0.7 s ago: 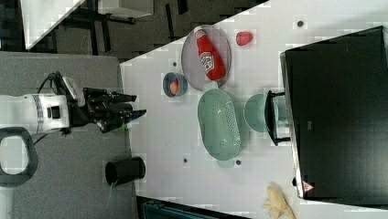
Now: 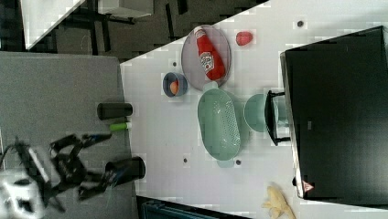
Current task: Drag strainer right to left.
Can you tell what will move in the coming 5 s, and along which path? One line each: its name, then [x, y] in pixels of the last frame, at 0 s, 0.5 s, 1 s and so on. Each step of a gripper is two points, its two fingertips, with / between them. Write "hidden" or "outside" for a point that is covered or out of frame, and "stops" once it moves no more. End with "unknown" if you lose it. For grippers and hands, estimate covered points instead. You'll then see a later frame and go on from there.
green oval strainer: [220, 125] [220, 125] [219, 124] [218, 124] [217, 124] [216, 128] [211, 130] [203, 133] [194, 137] [186, 138] [177, 138]
black robot gripper: [112, 136]/[122, 171] [186, 131]/[193, 159] [219, 126]/[226, 151] [221, 121]/[227, 144] [223, 115]/[228, 138] [219, 122]/[224, 144] [210, 121]/[214, 144] [200, 123]/[202, 145] [188, 125]/[189, 147] [179, 126]/[180, 147] [172, 125]/[173, 146]

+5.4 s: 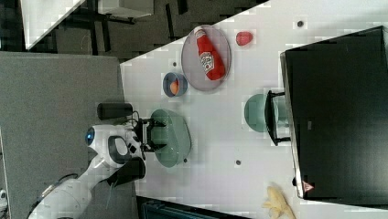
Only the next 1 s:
green oval strainer: [170, 138] [166, 139] [162, 139]
black robot gripper: [166, 125]/[167, 145] [163, 129]/[164, 148] [161, 131]/[162, 151]

